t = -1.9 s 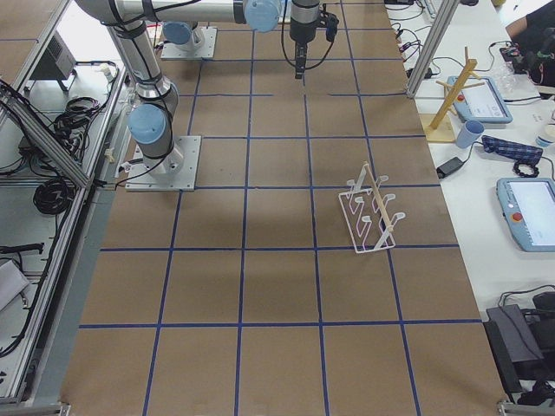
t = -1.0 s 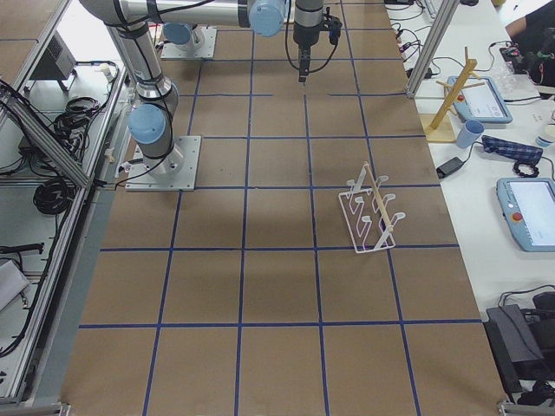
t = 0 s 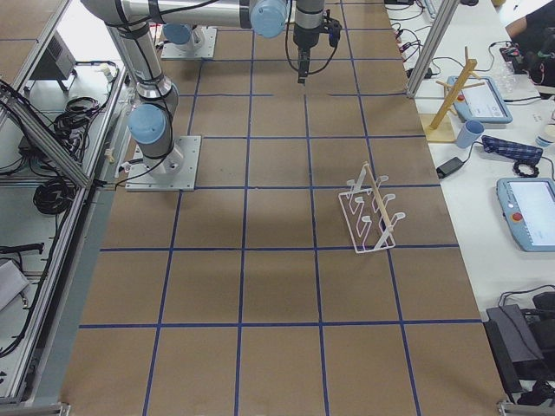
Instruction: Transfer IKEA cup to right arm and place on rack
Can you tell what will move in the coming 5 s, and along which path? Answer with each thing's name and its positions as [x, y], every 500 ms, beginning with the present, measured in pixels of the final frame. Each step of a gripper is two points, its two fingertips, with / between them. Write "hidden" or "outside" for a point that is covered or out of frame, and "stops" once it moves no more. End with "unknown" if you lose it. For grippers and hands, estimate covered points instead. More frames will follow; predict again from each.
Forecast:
robot's right gripper: [301, 64]/[301, 83] [299, 63]/[298, 82] [298, 61]/[298, 80] [299, 51]/[298, 72] [302, 16]/[299, 43] [302, 2]/[295, 29] outside/[293, 17] stops

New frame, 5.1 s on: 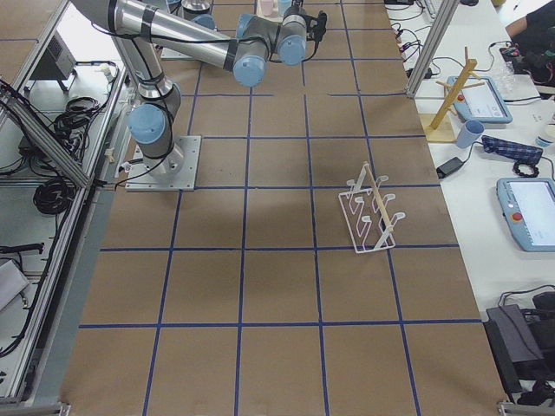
robot's right gripper: outside/[295, 16] outside/[293, 20] outside/[290, 15] outside/[288, 11] outside/[289, 6] outside/[290, 2] outside/[292, 0] outside/[293, 2] outside/[293, 2] outside outside

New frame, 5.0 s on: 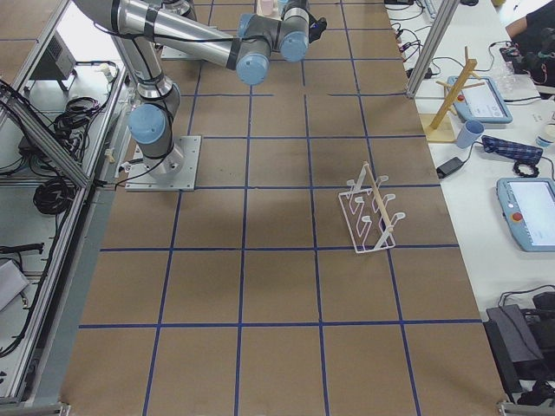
yellow plastic cup: hidden hidden hidden hidden hidden [288, 99] [304, 122] [323, 150] [332, 157] [341, 165] [350, 173]
robot's left gripper: outside outside outside outside outside/[290, 5] outside/[295, 1] outside outside outside stops
robot's right gripper: outside outside outside/[299, 3] [304, 14]/[293, 30] [290, 50]/[283, 66] [292, 82]/[287, 97] [307, 110]/[303, 123] [330, 140]/[327, 154] [340, 154]/[337, 168] [349, 161]/[346, 175] [355, 161]/[352, 176]

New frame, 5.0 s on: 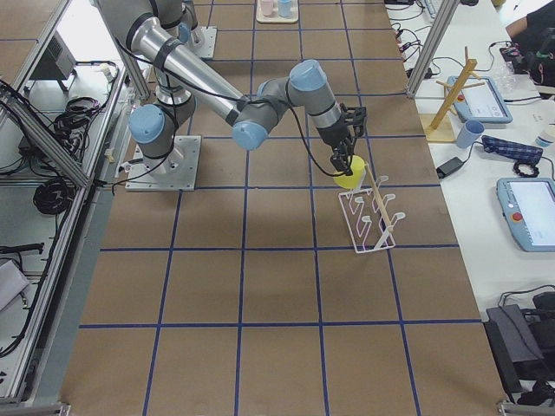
yellow plastic cup: [349, 172] [356, 175] [356, 177] [356, 178] [354, 183] [352, 187] stops
robot's right gripper: [354, 161]/[351, 175] [360, 164]/[357, 179] [361, 165]/[358, 179] [360, 168]/[357, 183] [362, 173]/[359, 188] [362, 167]/[358, 189] [352, 154]/[347, 176] [312, 122]/[306, 143] [291, 84]/[285, 105] [280, 65]/[277, 82] [276, 58]/[274, 76]

